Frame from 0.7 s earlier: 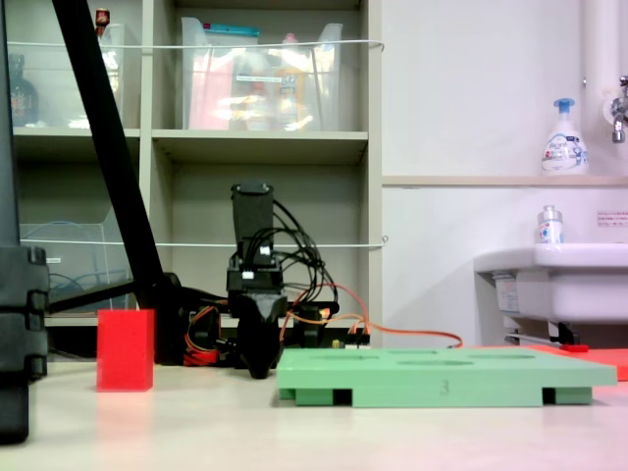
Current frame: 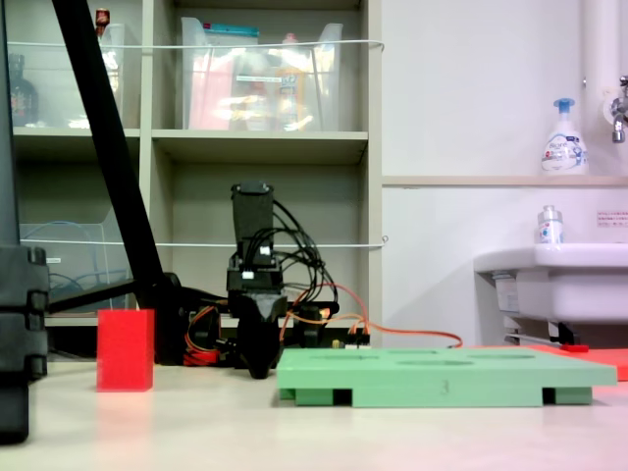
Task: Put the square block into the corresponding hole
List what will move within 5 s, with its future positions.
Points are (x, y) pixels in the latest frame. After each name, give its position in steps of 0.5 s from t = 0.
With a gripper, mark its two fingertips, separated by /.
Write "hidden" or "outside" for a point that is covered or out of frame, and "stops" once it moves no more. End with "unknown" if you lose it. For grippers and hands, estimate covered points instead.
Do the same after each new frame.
red square block: (126, 350) (126, 350) (126, 350) (126, 350) (126, 350) (126, 350) (126, 350) (136, 348) (203, 329) (269, 309) (336, 289)
black gripper: (255, 376)/(262, 377) (208, 353)/(242, 366) (162, 331)/(222, 354) (161, 295)/(220, 306) (83, 264)/(185, 290) (47, 312)/(171, 341) (43, 318)/(167, 363) (100, 352)/(171, 353) (169, 332)/(235, 333) (238, 311)/(300, 313) (307, 290)/(364, 292)

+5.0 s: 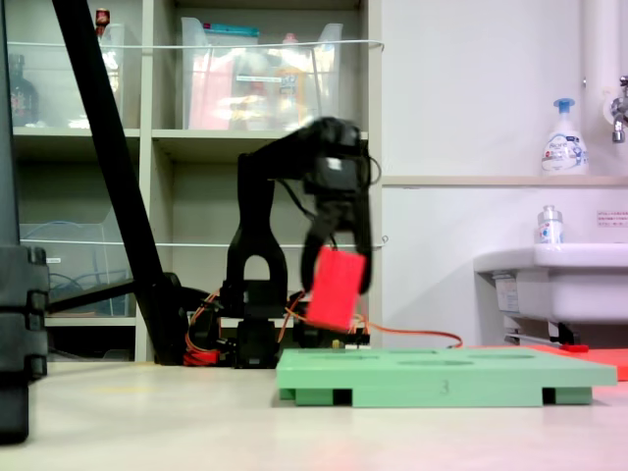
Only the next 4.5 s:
red square block: (336, 289) (380, 302) (410, 313) (414, 324) (418, 335) (414, 345) stops
black gripper: (307, 290)/(364, 292) (353, 303)/(409, 303) (384, 314)/(439, 315) (388, 324)/(443, 326) (390, 332)/(446, 336) (358, 289)/(446, 313) (335, 160)/(365, 171) (206, 194)/(253, 231) (237, 342)/(253, 351) (253, 376)/(259, 377)

